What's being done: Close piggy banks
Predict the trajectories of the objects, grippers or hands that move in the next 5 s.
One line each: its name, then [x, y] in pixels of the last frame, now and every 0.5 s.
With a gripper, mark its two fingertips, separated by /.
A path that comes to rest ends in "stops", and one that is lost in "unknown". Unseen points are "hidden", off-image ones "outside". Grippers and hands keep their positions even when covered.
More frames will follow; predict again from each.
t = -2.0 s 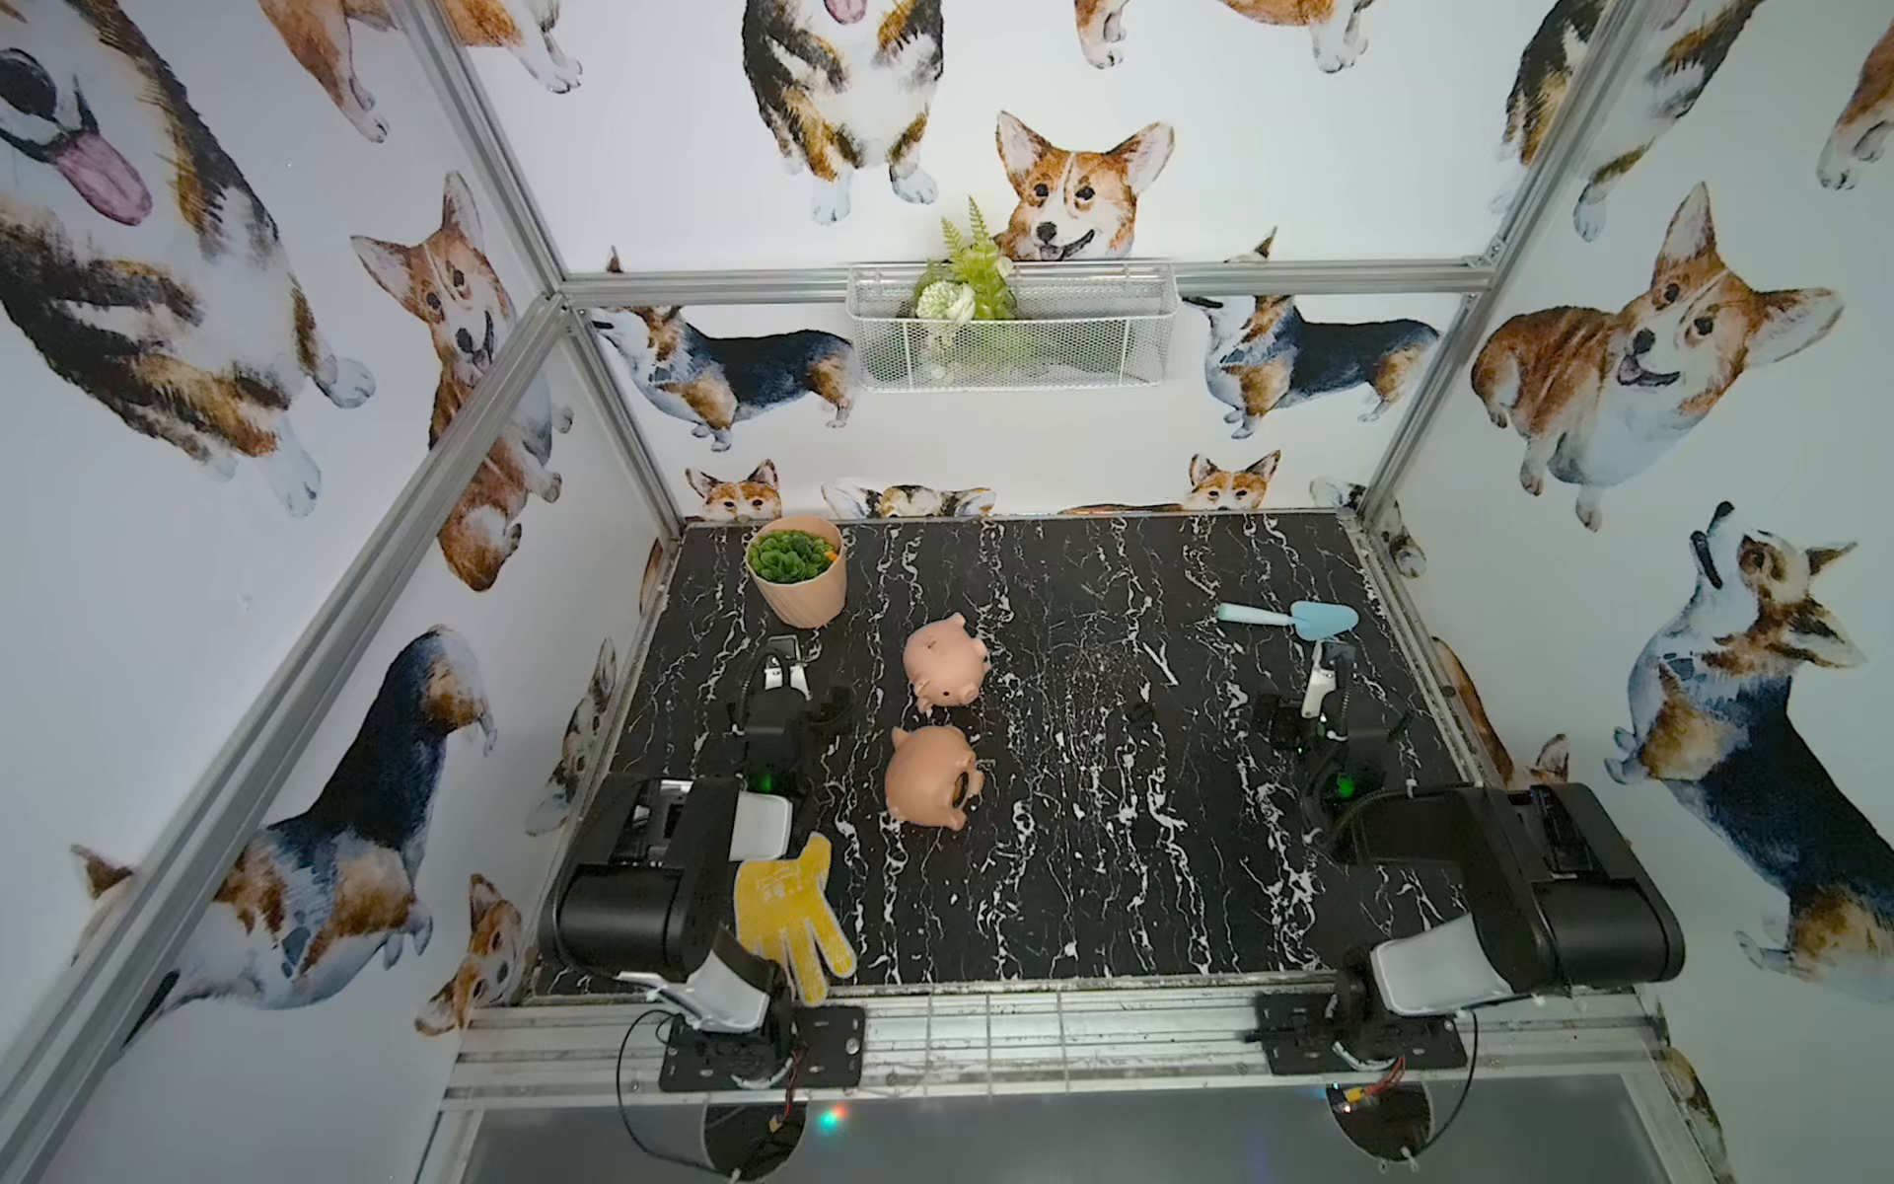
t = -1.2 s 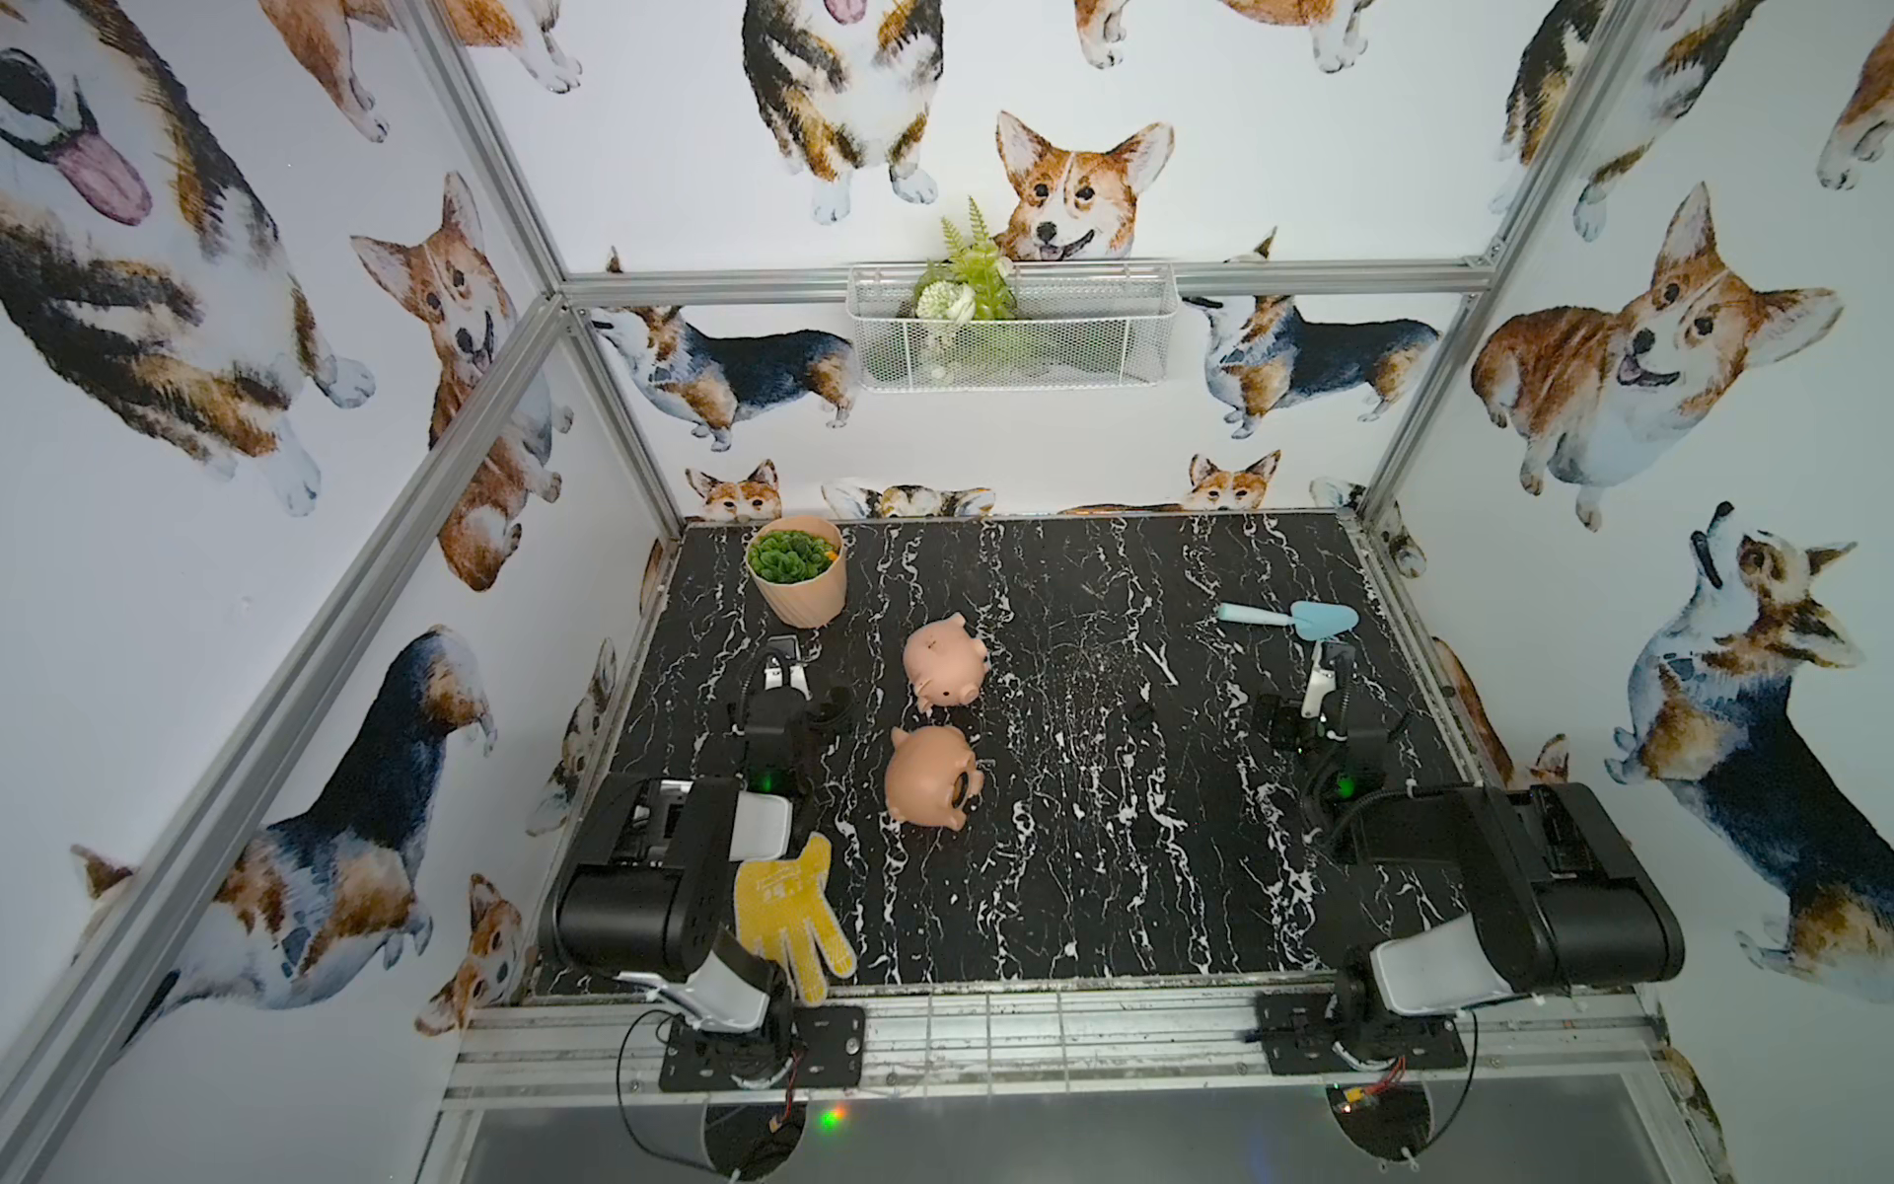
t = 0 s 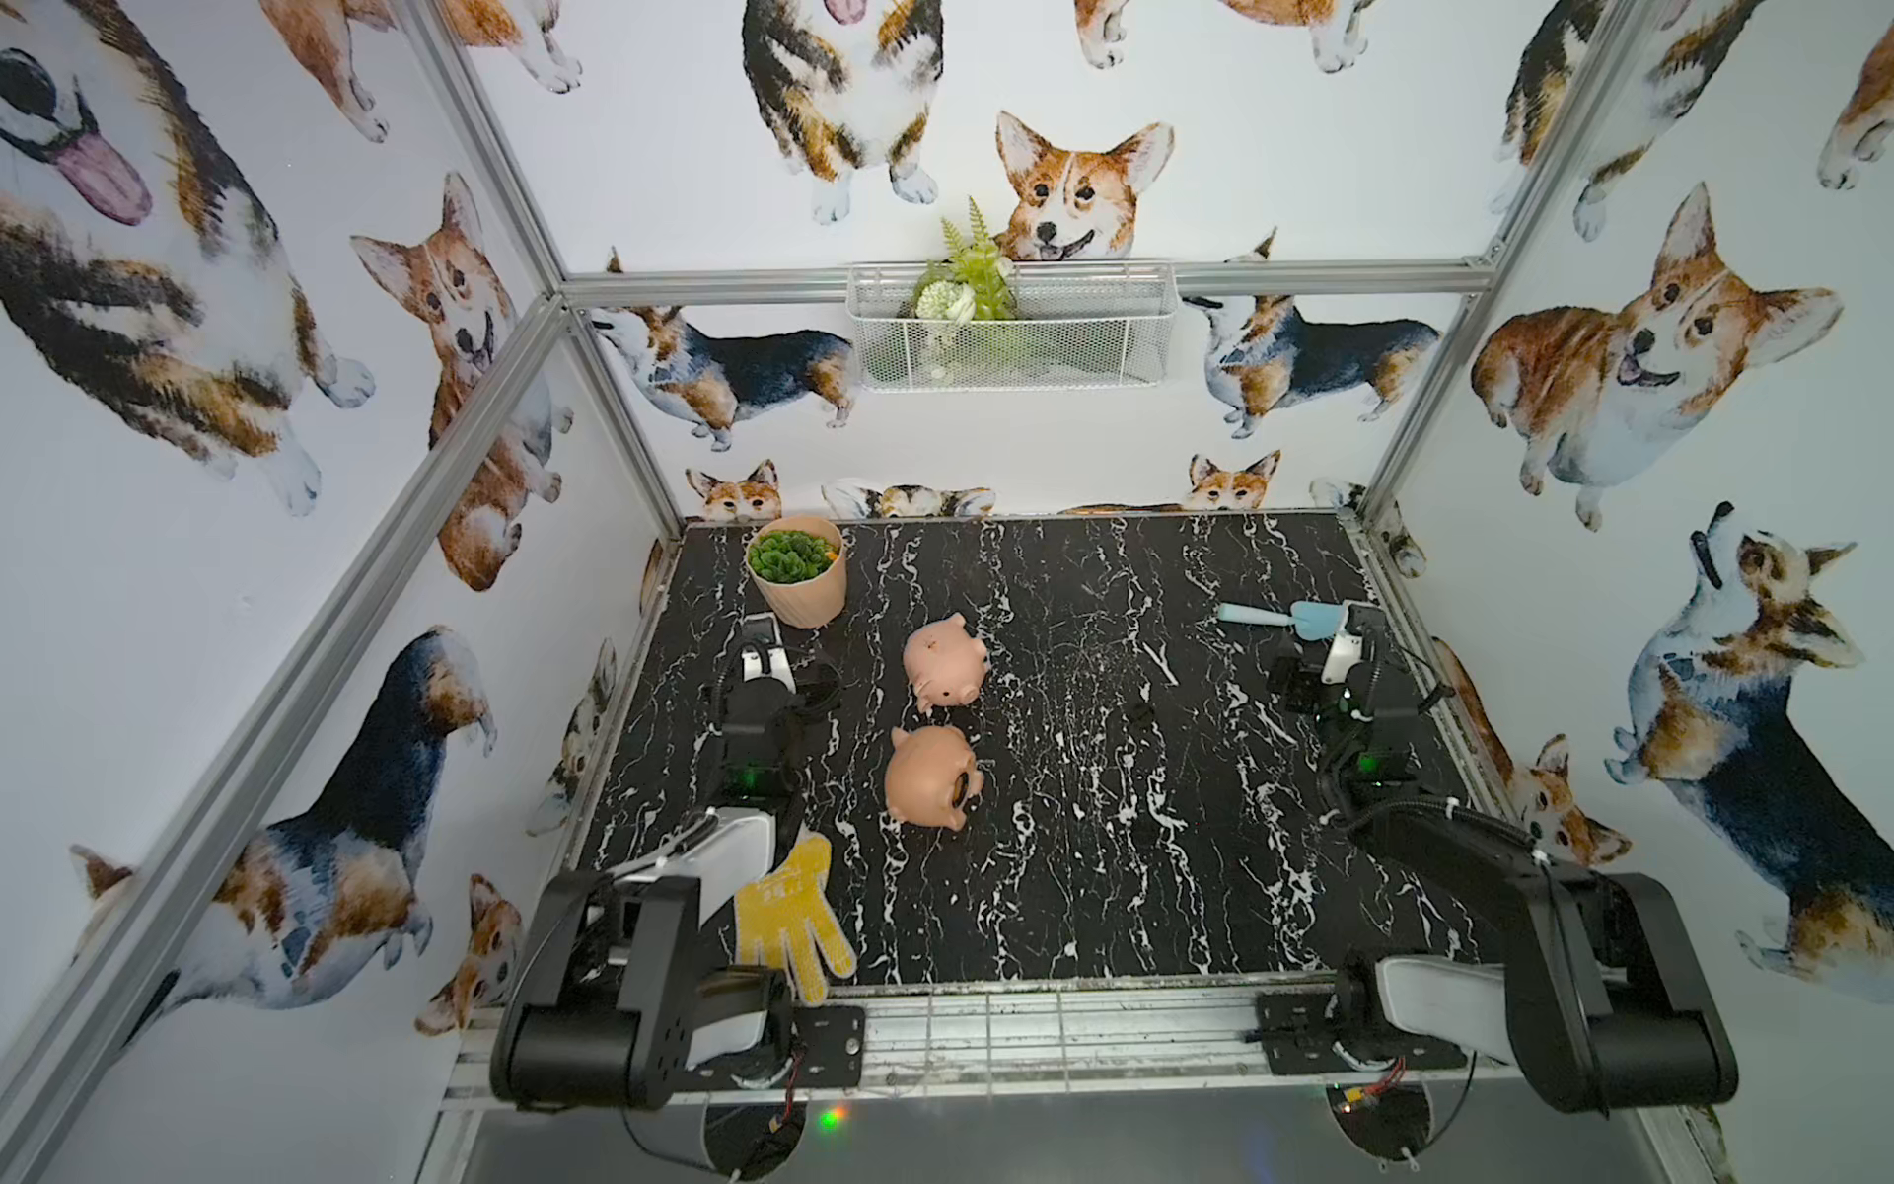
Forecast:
left gripper: [826, 672]/[832, 681] [826, 589]/[832, 604] [891, 613]/[894, 630] [936, 642]/[936, 670] [940, 663]/[936, 699] [936, 715]/[911, 752] [938, 732]/[900, 764] stops
right gripper: [1267, 684]/[1273, 666] [1258, 639]/[1267, 619] [1154, 693]/[1160, 669] [1140, 701]/[1154, 678] [1130, 715]/[1151, 697] [1121, 786]/[1143, 771] [1131, 816]/[1158, 801] stops

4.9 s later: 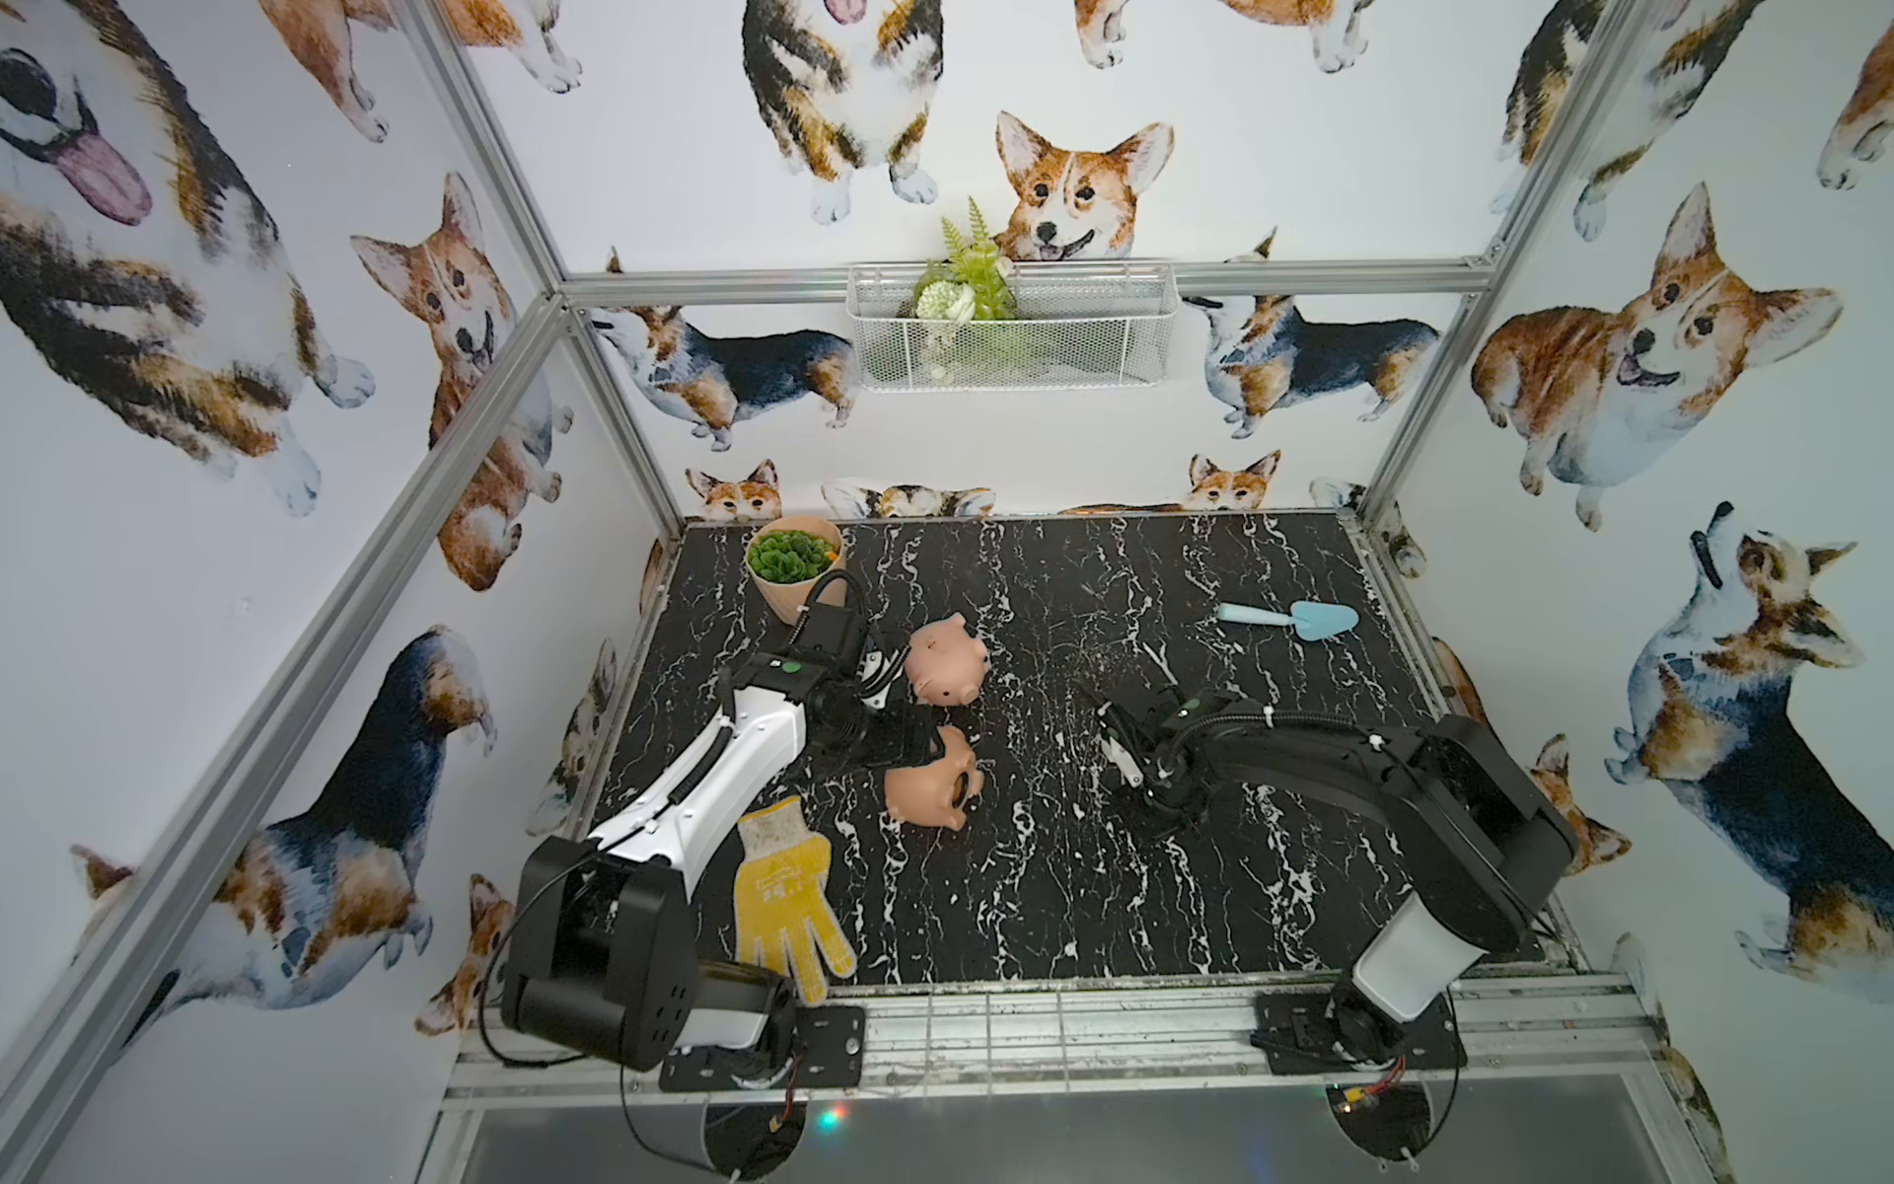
black round plug: [1148, 817] [1148, 817] [1148, 817] [1148, 817] [1147, 813] [1118, 783] [1056, 775] [1020, 774] [1023, 786] stops
right gripper: [1133, 826]/[1163, 811] [1136, 826]/[1160, 811] [1142, 823]/[1154, 811] [1142, 823]/[1154, 811] [1141, 818]/[1153, 807] [1115, 789]/[1124, 777] [1055, 780]/[1061, 769] [1020, 780]/[1025, 768] [1023, 792]/[1029, 780] stops

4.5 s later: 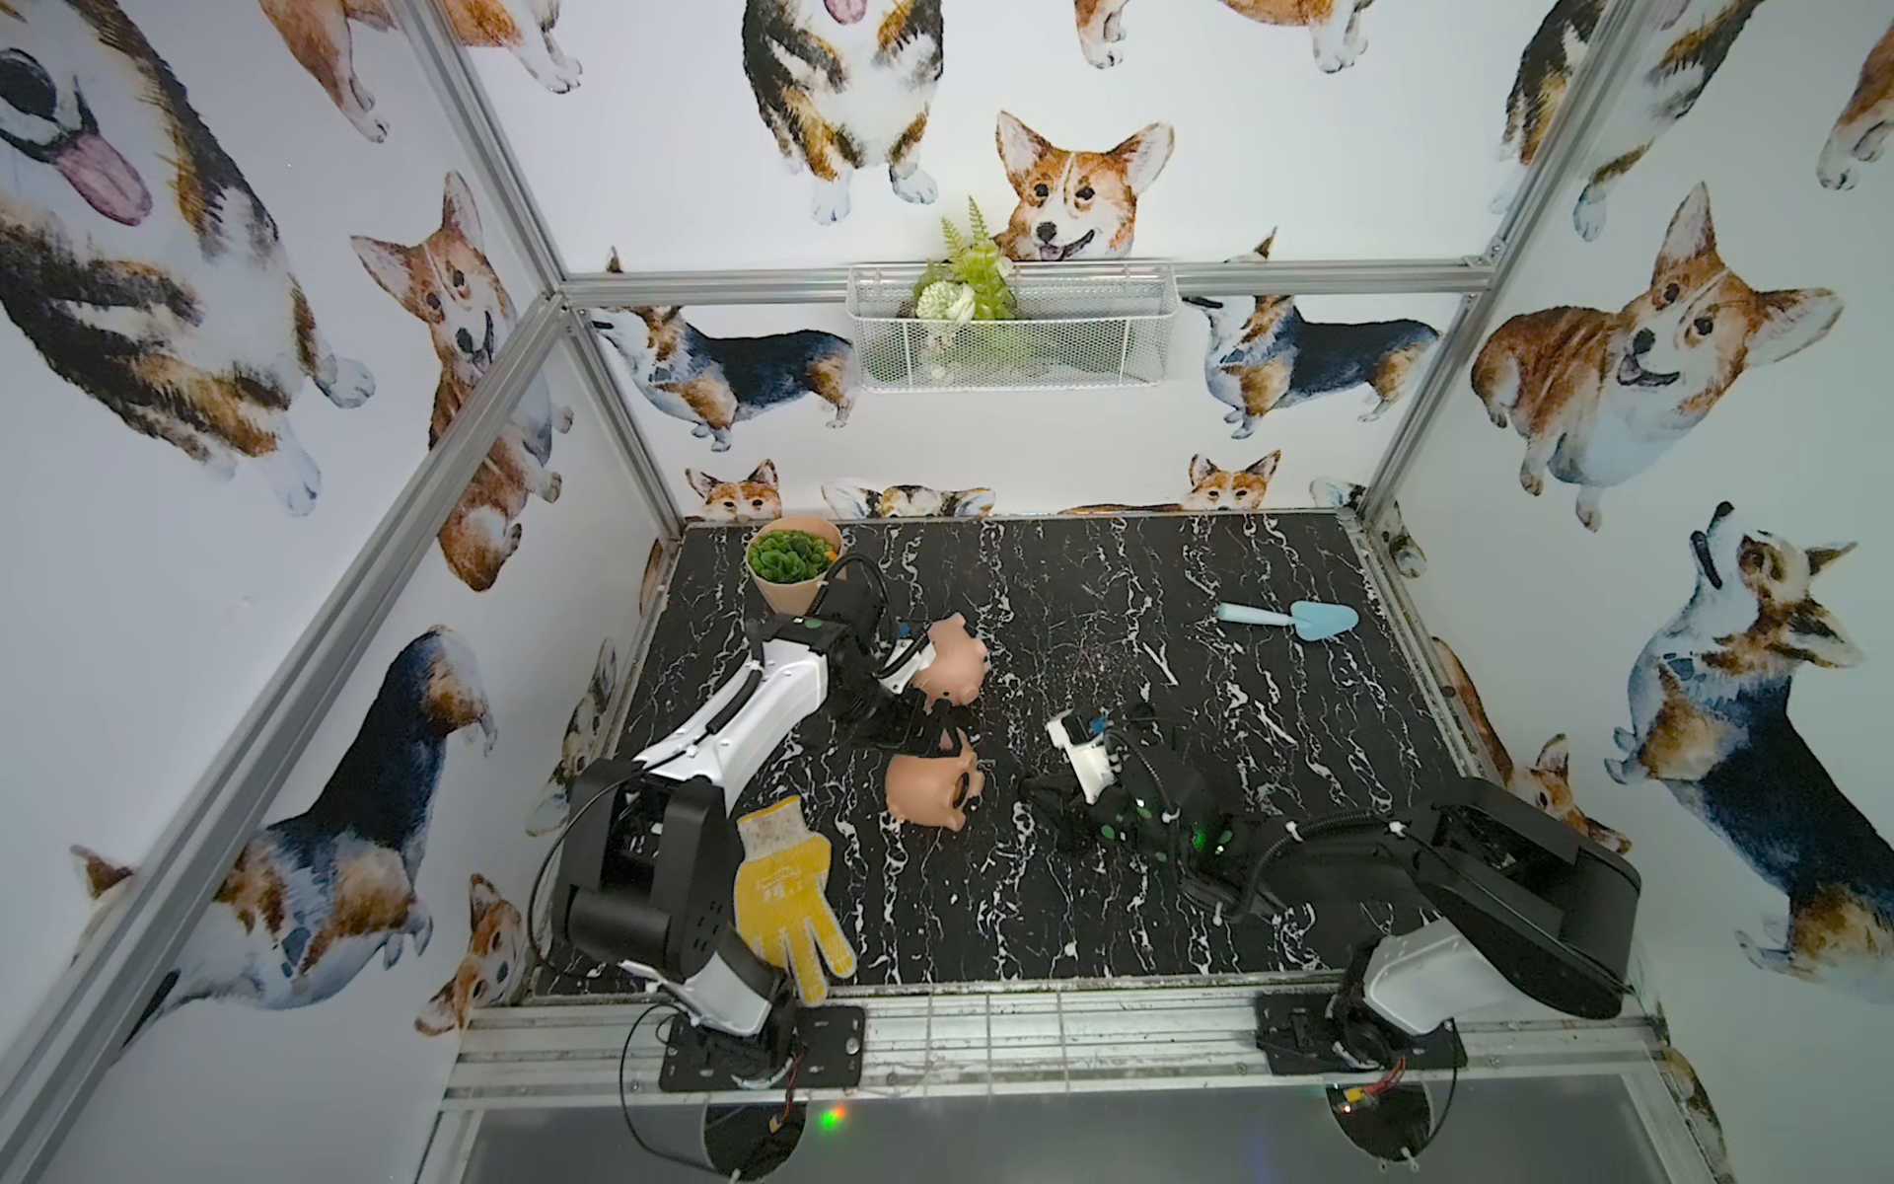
terracotta piggy bank: [932, 778] [929, 779] [926, 780] [923, 781] [923, 777] [935, 774] [956, 773] [977, 770] [987, 765] stops
left gripper: [962, 731]/[903, 764] [962, 734]/[901, 763] [962, 737]/[899, 762] [962, 740]/[897, 761] [958, 765]/[897, 756] [967, 778]/[909, 752] [987, 781]/[931, 749] [998, 774]/[948, 744] stops

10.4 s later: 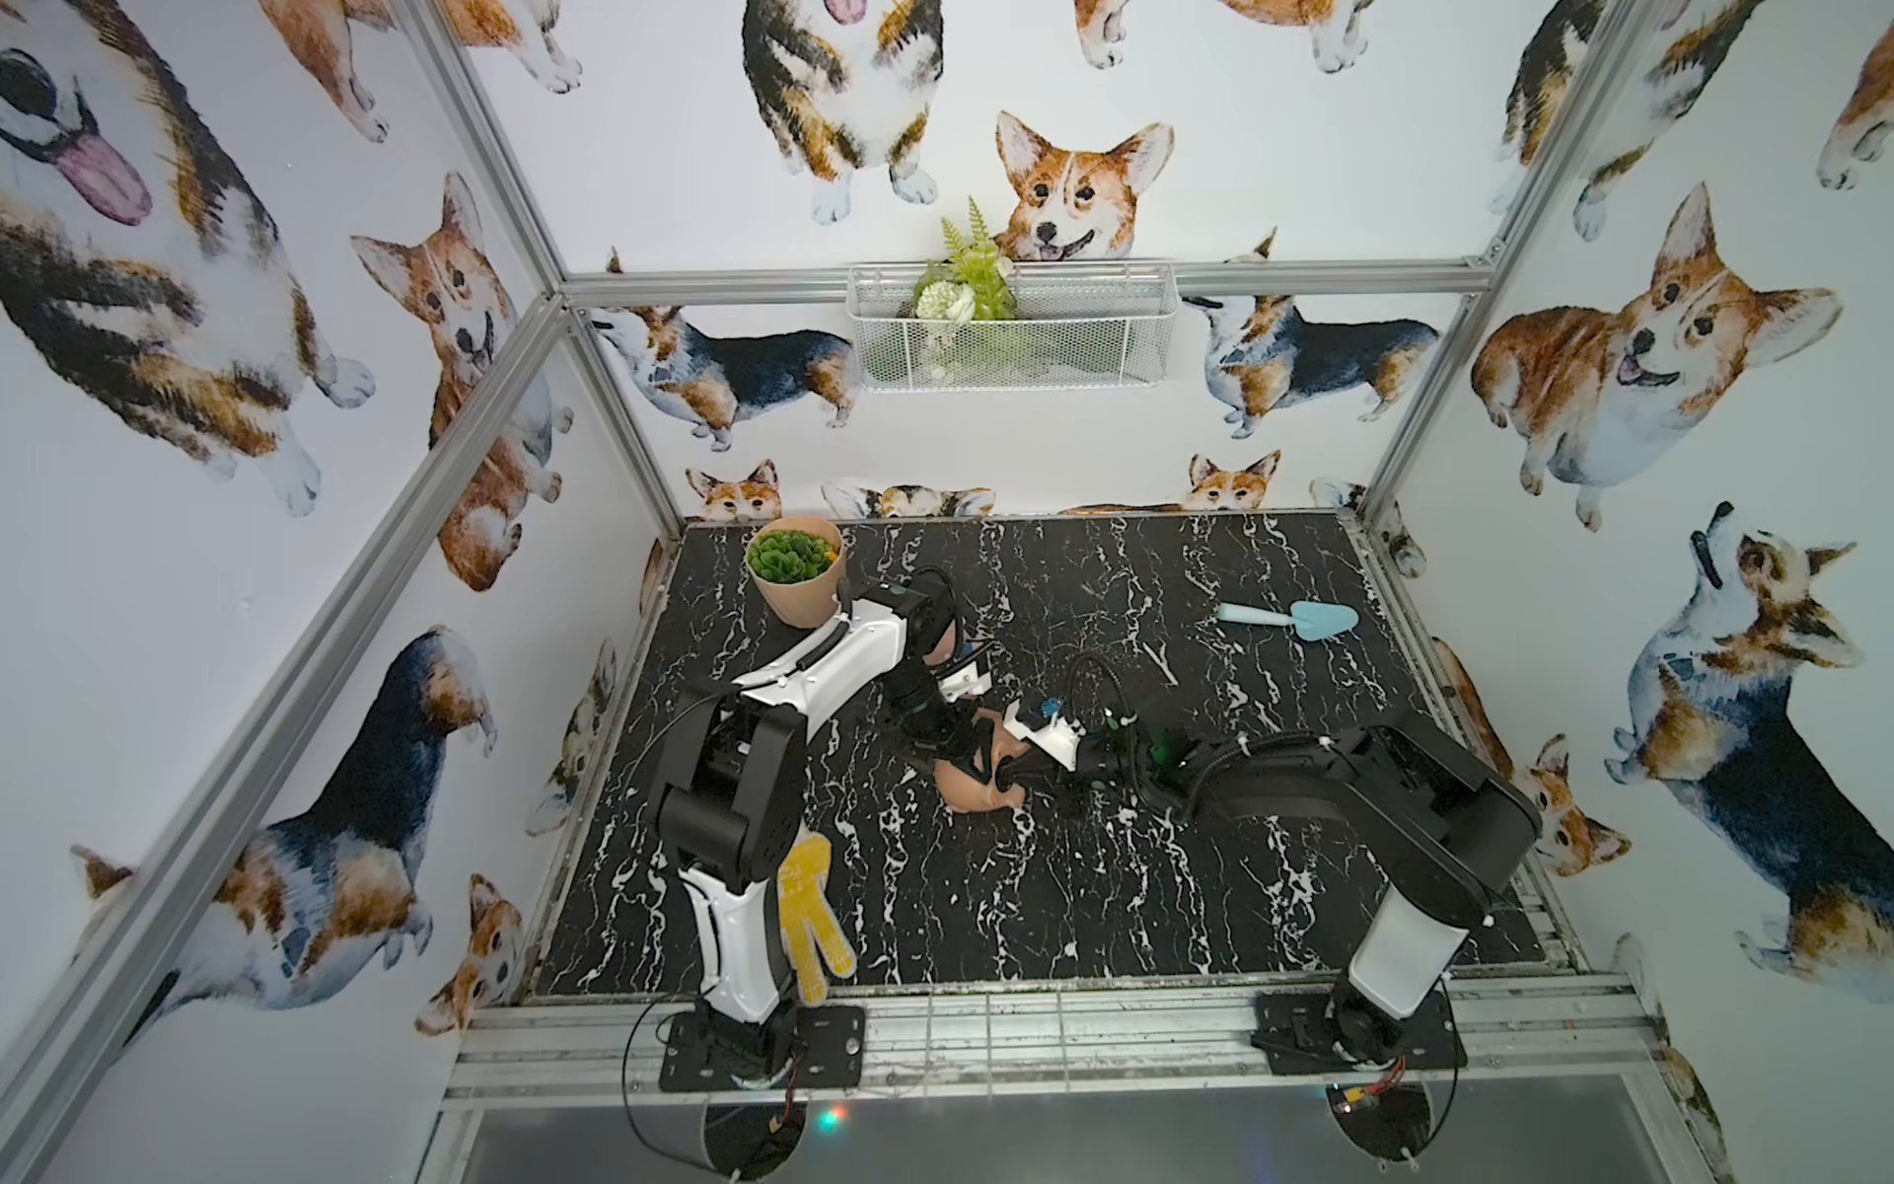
terracotta piggy bank: [983, 758] [983, 754] [983, 750] [980, 745] [982, 735] [984, 728] [996, 722] [1020, 724] [1038, 719] stops
black round plug: [1003, 773] [1003, 771] [1005, 764] [1004, 754] [1001, 746] [999, 741] [1010, 736] [1034, 736] [1053, 737] stops
left gripper: [985, 781]/[950, 743] [985, 781]/[950, 739] [985, 781]/[950, 735] [985, 779]/[950, 732] [989, 773]/[952, 725] [991, 747]/[960, 706] [997, 722]/[970, 688] [994, 709]/[977, 678] [1006, 715]/[995, 679] [1040, 699]/[1014, 681] [1071, 686]/[1033, 685]
right gripper: [1006, 778]/[1009, 767] [1004, 776]/[1007, 765] [1005, 770]/[1008, 758] [1004, 760]/[1007, 748] [1001, 752]/[1004, 740] [999, 747]/[1001, 735] [1006, 746]/[1011, 727] [1027, 756]/[1027, 724] [1044, 751]/[1051, 719] [1085, 738]/[1089, 710] [1127, 733]/[1124, 706]

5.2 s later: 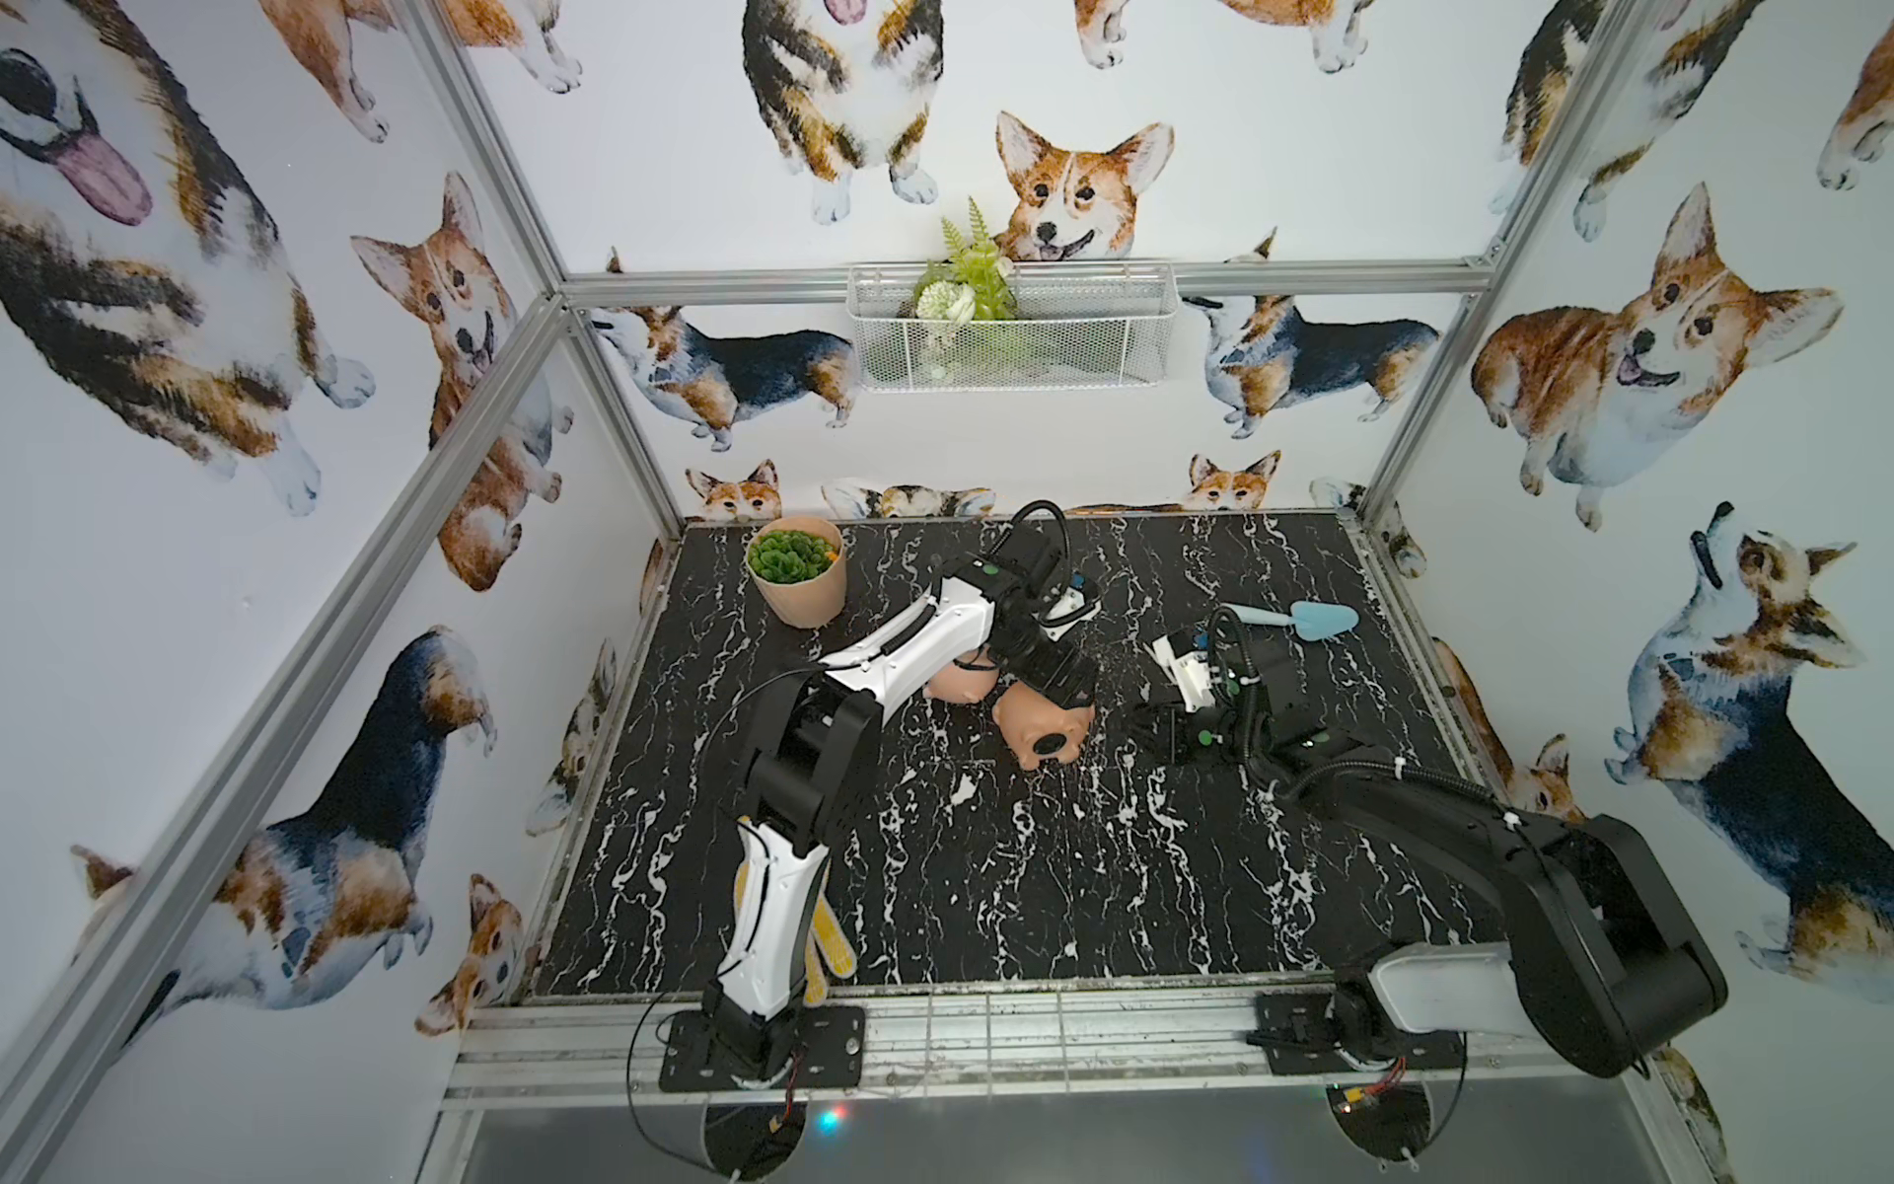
terracotta piggy bank: [1042, 719] [1024, 734] [997, 755] [950, 771] [902, 774] stops
black round plug: [1051, 743] hidden hidden [962, 796] [913, 796] stops
left gripper: [1083, 696]/[1045, 693] [1071, 728]/[1036, 716] [1042, 746]/[1006, 728] [986, 757]/[951, 736] [940, 749]/[910, 729] [939, 718]/[921, 703] [964, 688]/[946, 673] [989, 657]/[971, 642] [1000, 644]/[980, 632] [1007, 635]/[984, 626] [1014, 626]/[988, 620]

